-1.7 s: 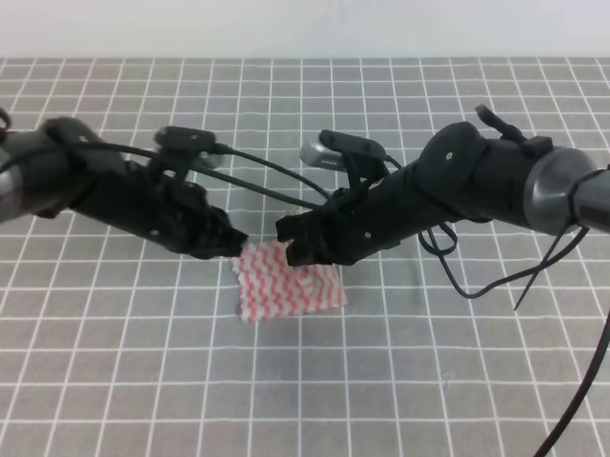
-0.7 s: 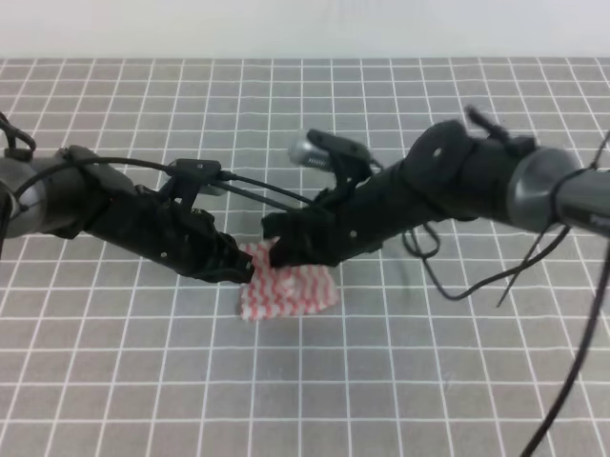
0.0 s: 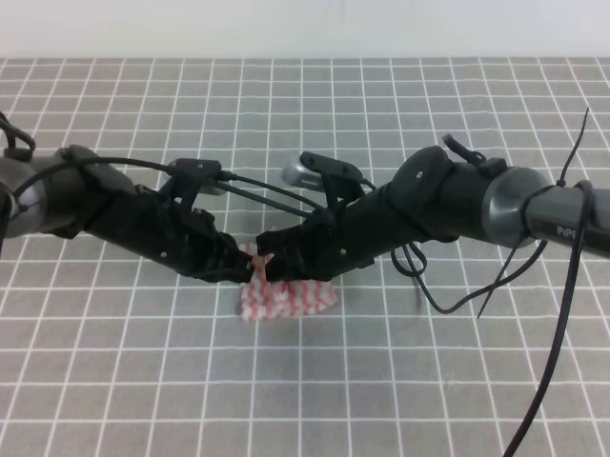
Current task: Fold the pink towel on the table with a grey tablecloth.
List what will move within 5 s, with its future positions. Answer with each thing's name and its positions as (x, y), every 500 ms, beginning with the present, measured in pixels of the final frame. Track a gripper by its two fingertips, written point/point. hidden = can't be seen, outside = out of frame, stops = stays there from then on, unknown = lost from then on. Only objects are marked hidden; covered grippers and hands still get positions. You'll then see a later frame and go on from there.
left gripper: (252, 259)/(249, 278) (233, 241)/(231, 259) (240, 230)/(238, 244) (271, 251)/(268, 266) (271, 276)/(263, 292) (264, 285)/(254, 303) (268, 290)/(258, 312) (267, 279)/(257, 298) (266, 249)/(260, 262) (265, 225)/(259, 238) (233, 204)/(230, 231)
right gripper: (258, 242)/(268, 273) (256, 242)/(260, 275) (265, 234)/(263, 269) (291, 233)/(294, 269) (306, 240)/(314, 276) (307, 247)/(316, 283) (304, 251)/(314, 289) (308, 253)/(319, 291) (304, 241)/(315, 277) (301, 210)/(313, 236) (323, 182)/(330, 211)

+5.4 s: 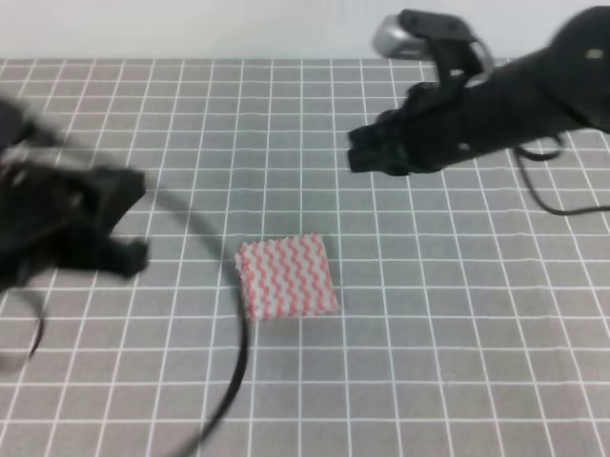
left gripper: (141, 183)/(144, 257) (48, 310)/(43, 444) (10, 388)/(0, 455) (13, 380)/(1, 455) (19, 385)/(5, 455) (25, 389)/(9, 455) (27, 390)/(10, 455) (27, 390)/(10, 455) (27, 390)/(10, 455) (27, 390)/(10, 455) (19, 410)/(4, 455)
right gripper: (351, 136)/(352, 164) (468, 207)/(471, 219) (604, 322)/(608, 331) outside outside outside outside outside outside outside outside

